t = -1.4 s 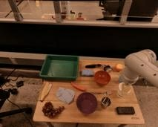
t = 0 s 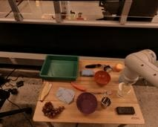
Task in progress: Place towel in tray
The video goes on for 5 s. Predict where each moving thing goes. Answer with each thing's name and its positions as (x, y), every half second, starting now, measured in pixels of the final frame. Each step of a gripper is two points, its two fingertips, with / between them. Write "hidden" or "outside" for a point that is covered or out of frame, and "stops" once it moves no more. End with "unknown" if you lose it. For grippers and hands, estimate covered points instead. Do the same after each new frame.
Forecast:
robot's right gripper: (123, 94)/(119, 76) (124, 94)/(119, 75) (124, 94)/(119, 75) (118, 94)/(113, 76) (105, 99)/(98, 80) (92, 102)/(84, 83) (91, 102)/(84, 83) (86, 104)/(78, 86) (71, 105)/(62, 89) (66, 105)/(57, 89) (66, 104)/(58, 90)

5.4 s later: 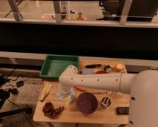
light blue towel: (65, 95) (65, 95) (65, 95) (65, 95) (65, 94) (63, 94) (62, 93) (57, 91) (50, 85) (49, 77) (53, 70)
robot's right gripper: (66, 105)/(58, 90) (66, 104)/(58, 90) (68, 104)/(60, 90) (68, 105)/(61, 91) (67, 104)/(61, 94) (66, 101)/(63, 96) (62, 96)/(62, 96) (59, 90)/(58, 89) (50, 83)/(50, 82) (48, 74)/(48, 73) (52, 66)/(52, 65)

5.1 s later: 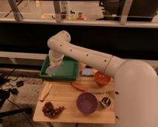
light blue towel: (53, 69) (53, 69) (54, 63) (54, 64) (54, 65) (56, 66) (56, 66) (56, 65) (56, 65) (56, 65) (60, 71)
robot's right gripper: (53, 66)/(52, 65) (53, 66)/(52, 65) (54, 60)/(53, 60) (54, 61)/(53, 60) (54, 61)/(54, 60) (57, 61)/(56, 60) (57, 61)/(57, 61) (56, 60)/(56, 59) (57, 62)/(55, 58) (59, 65)/(53, 54) (60, 66)/(53, 53)

